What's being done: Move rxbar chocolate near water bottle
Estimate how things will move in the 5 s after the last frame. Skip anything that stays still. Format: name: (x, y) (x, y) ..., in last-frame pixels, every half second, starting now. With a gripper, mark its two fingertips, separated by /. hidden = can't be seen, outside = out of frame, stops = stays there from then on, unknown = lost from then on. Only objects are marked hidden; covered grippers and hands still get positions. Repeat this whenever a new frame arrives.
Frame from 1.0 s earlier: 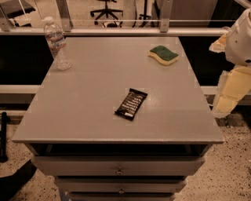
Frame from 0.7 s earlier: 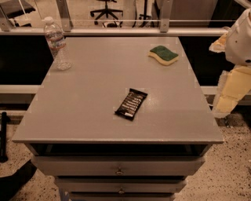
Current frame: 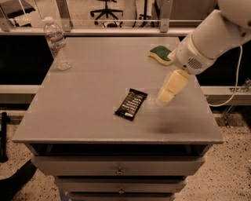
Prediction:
black rxbar chocolate bar: (131, 104) (131, 104) (131, 104) (131, 104) (131, 104) (131, 104) (132, 103) (135, 97) (143, 81) (142, 78) (130, 71)
robot gripper: (160, 103)/(169, 57) (138, 104)/(153, 65) (126, 108)/(144, 73) (123, 112)/(142, 76) (122, 118)/(140, 80) (121, 119)/(137, 87) (124, 115)/(135, 91) (130, 105)/(137, 87) (138, 90)/(146, 71) (137, 86)/(145, 67) (125, 79)/(133, 61)

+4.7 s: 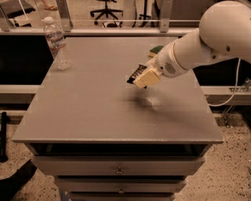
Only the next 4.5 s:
black rxbar chocolate bar: (142, 77) (124, 68) (107, 61) (93, 60) (87, 61) (84, 62) (82, 63) (81, 65) stops
robot gripper: (136, 85)/(145, 66) (119, 76)/(127, 59) (103, 68)/(110, 51) (89, 67)/(96, 51) (83, 68)/(89, 52) (80, 68)/(87, 53) (78, 69)/(85, 54) (76, 72)/(86, 50) (78, 73)/(92, 46) (81, 74)/(98, 42)

